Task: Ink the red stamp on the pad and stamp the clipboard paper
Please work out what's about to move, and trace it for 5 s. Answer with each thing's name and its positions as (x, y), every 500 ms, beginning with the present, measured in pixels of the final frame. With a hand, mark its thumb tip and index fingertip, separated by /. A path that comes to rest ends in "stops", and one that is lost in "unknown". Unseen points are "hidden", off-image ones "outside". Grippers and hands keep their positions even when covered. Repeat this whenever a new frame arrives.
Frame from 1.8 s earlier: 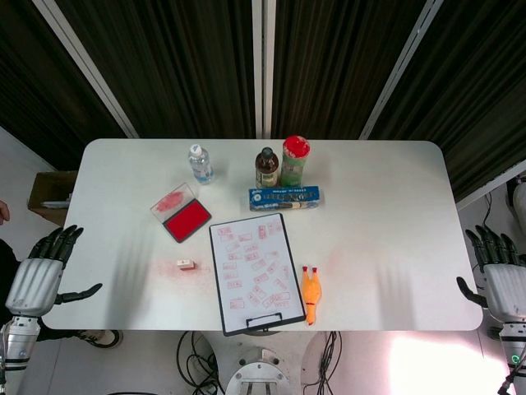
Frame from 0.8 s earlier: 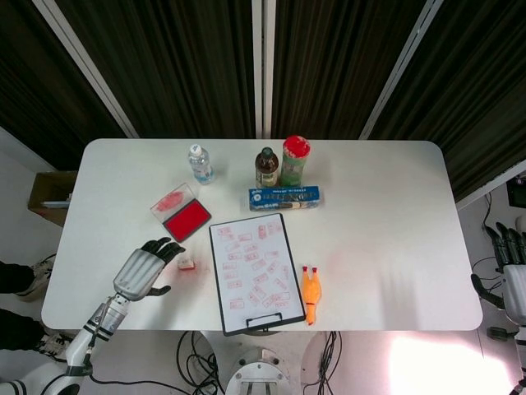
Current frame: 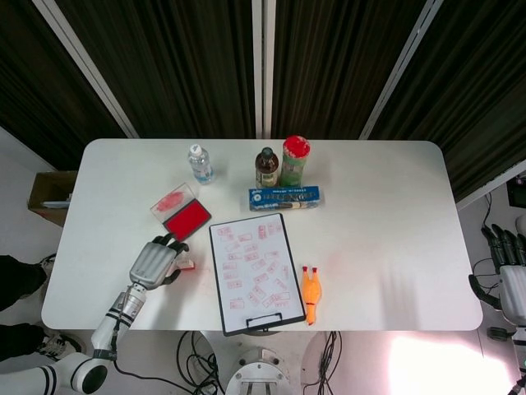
small white and red stamp: (186, 265) (185, 264) (185, 264) (186, 263) (185, 263) (186, 263) (187, 261) (186, 254) (194, 238) (194, 225) (190, 219)
left robot hand: (180, 271)/(187, 249) (182, 268)/(190, 249) (183, 267)/(189, 252) (185, 267)/(189, 255) (184, 266)/(187, 256) (184, 266)/(186, 257) (184, 264)/(186, 255) (186, 258)/(187, 248) (194, 242)/(193, 232) (194, 230)/(193, 220) (190, 224)/(188, 214)

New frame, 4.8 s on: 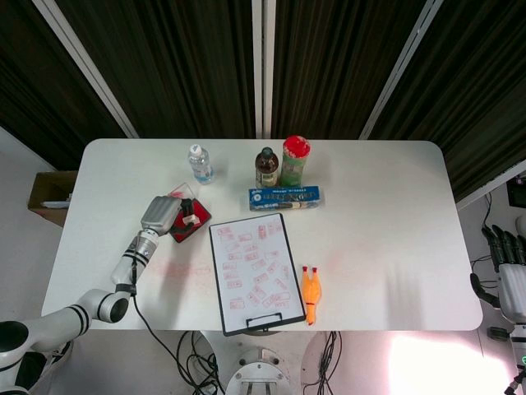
small white and red stamp: (192, 220) (187, 218) (188, 218) (192, 223) (207, 234) (245, 251) (270, 243) (267, 241) stops
left robot hand: (192, 224)/(190, 214) (187, 223)/(185, 213) (188, 223)/(186, 213) (192, 227)/(191, 217) (207, 238)/(206, 228) (244, 255)/(246, 245) (269, 247)/(270, 237) (267, 245)/(269, 236) stops

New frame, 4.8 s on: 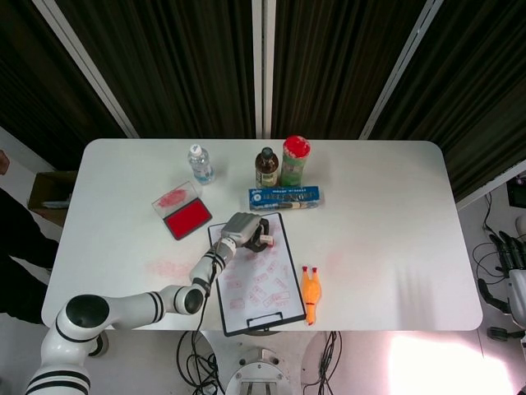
small white and red stamp: (266, 240) (265, 240) (249, 239) (210, 242) (176, 260) (170, 265) stops
left robot hand: (265, 244)/(266, 235) (265, 244)/(265, 235) (249, 244)/(249, 233) (210, 247)/(209, 236) (175, 265)/(174, 255) (169, 270)/(168, 260) (169, 272)/(168, 262) (168, 271)/(168, 261) (164, 267)/(170, 254) (163, 268)/(170, 257) (159, 266)/(168, 252)
right robot hand: (480, 280)/(490, 235) (479, 279)/(489, 235) (478, 280)/(487, 235) (473, 281)/(482, 236) stops

